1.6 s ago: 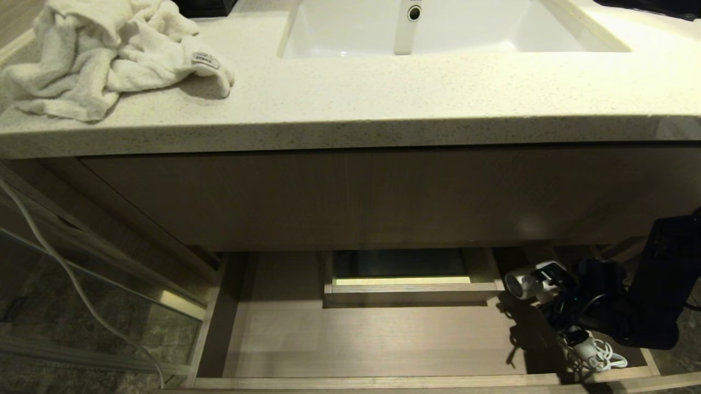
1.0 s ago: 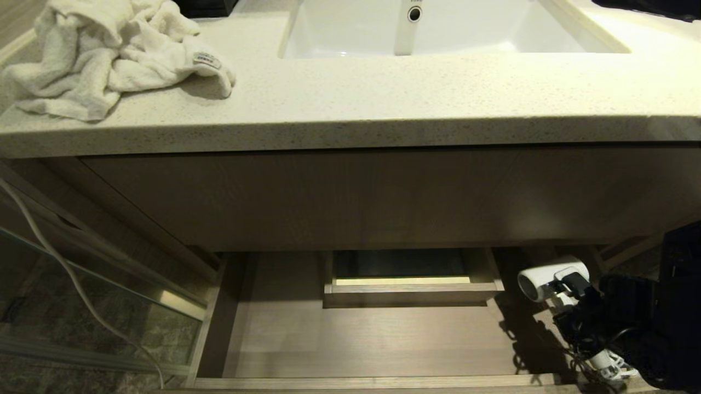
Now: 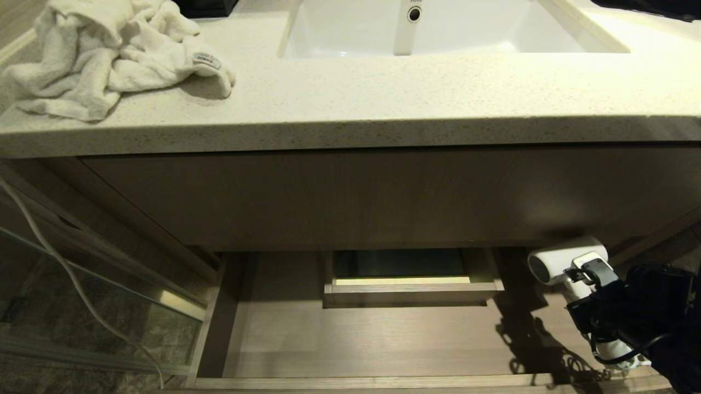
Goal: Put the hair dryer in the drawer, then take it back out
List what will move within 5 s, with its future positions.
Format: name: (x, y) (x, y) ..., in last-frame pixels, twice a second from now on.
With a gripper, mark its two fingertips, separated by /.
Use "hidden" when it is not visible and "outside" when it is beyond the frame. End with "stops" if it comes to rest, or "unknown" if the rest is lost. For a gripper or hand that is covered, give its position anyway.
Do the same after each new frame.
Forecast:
white hair dryer: (587, 298) (599, 283) (581, 279) (525, 292) (527, 292) stops
robot's right gripper: (566, 291)/(583, 284) (570, 269)/(589, 262) (602, 253)/(616, 248) (664, 245)/(667, 245) (695, 276)/(697, 275) outside outside outside (661, 218)/(663, 218) (573, 260)/(575, 259) (602, 308)/(604, 308)

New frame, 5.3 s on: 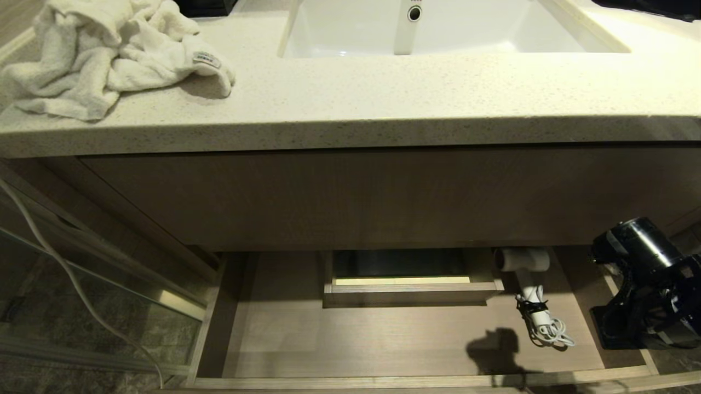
white hair dryer: (531, 291) (531, 291) (531, 291) (531, 291) (531, 291) (531, 291) (532, 291) (533, 292) (534, 293) (539, 294) (546, 298)
robot's right gripper: (613, 329)/(615, 329) (594, 334)/(612, 335) (588, 309)/(633, 308) (566, 320)/(615, 315) (550, 322)/(597, 315) (535, 294)/(576, 285) (530, 296)/(570, 287) (521, 301)/(559, 292) (517, 299)/(553, 291) (526, 301)/(545, 295) (539, 308)/(554, 304)

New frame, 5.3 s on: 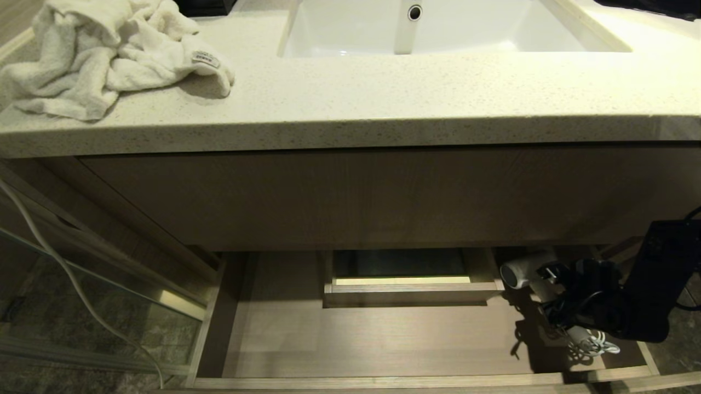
white hair dryer: (551, 300) (558, 305) (566, 310) (572, 314) (573, 312) (577, 303) (578, 307) (580, 310) (585, 312) (593, 310) (604, 304)
robot's right gripper: (543, 307)/(559, 302) (549, 309)/(566, 305) (555, 315)/(574, 310) (563, 326)/(583, 321) (564, 324)/(584, 320) (567, 312)/(587, 307) (571, 301)/(592, 296) (572, 321)/(593, 316) (577, 324)/(599, 318) (585, 318)/(608, 312) (597, 310)/(622, 305)

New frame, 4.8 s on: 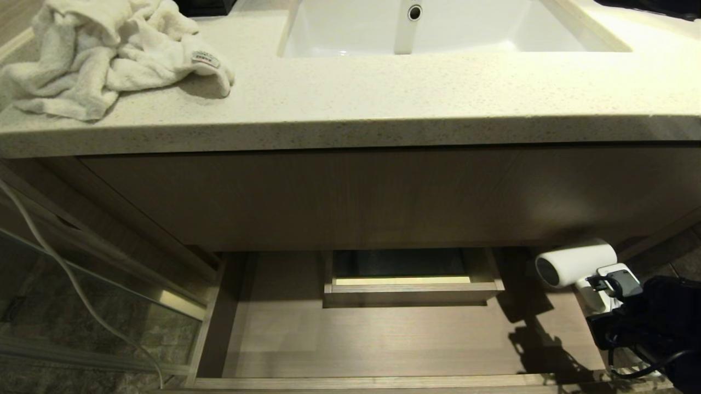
white hair dryer: (599, 304) (612, 300) (632, 283) (654, 267) (669, 265) (683, 263) hidden hidden hidden hidden (680, 6)
robot's right gripper: (592, 311)/(615, 306) (603, 303)/(629, 299) (616, 289)/(645, 284) (630, 277)/(661, 272) (658, 284)/(691, 280) (692, 308)/outside outside outside outside outside outside

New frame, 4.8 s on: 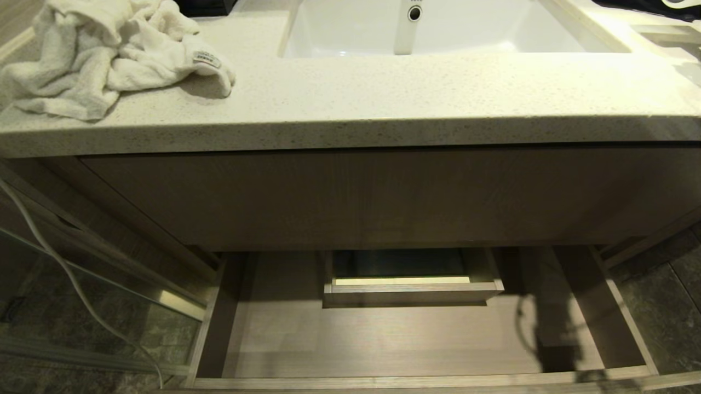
white hair dryer: (688, 2) (669, 12) stops
robot's right gripper: outside (687, 32)/outside (677, 31)/outside outside outside outside outside outside outside outside outside

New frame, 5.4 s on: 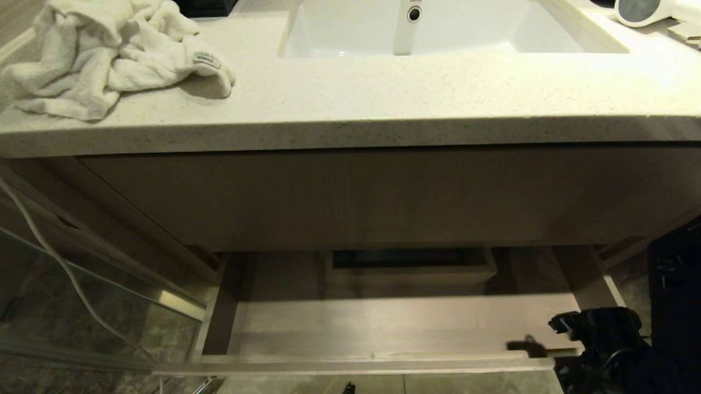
wooden drawer: (415, 308) (412, 282) (411, 270) (410, 260) stops
robot's right gripper: (567, 372)/(569, 372) (555, 302)/(557, 302) (556, 265)/(557, 265) (603, 272)/(604, 271) outside outside outside outside stops

